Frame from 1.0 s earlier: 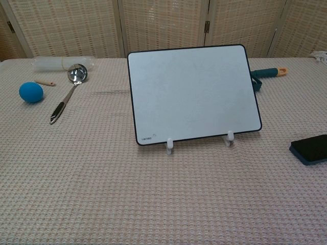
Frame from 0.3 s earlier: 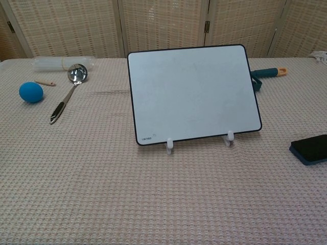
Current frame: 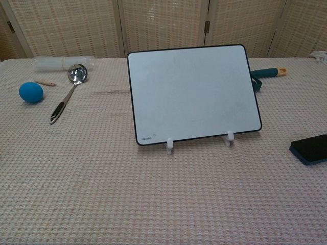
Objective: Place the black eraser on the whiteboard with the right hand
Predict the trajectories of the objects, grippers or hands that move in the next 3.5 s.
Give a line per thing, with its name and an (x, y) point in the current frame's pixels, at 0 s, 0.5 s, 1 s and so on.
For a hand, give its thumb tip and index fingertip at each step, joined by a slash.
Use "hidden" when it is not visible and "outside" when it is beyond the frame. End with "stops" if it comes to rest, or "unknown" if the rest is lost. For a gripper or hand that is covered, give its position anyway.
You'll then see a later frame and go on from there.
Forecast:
black eraser with blue base: (315, 149) (315, 149) (318, 151) (292, 125) (246, 93) (220, 86) (217, 88) (216, 89)
right robot hand: outside (326, 156)/(308, 127) (326, 161)/(315, 142) (303, 135)/(289, 115) (254, 103)/(244, 81) (230, 95)/(219, 66) (236, 96)/(220, 49) outside

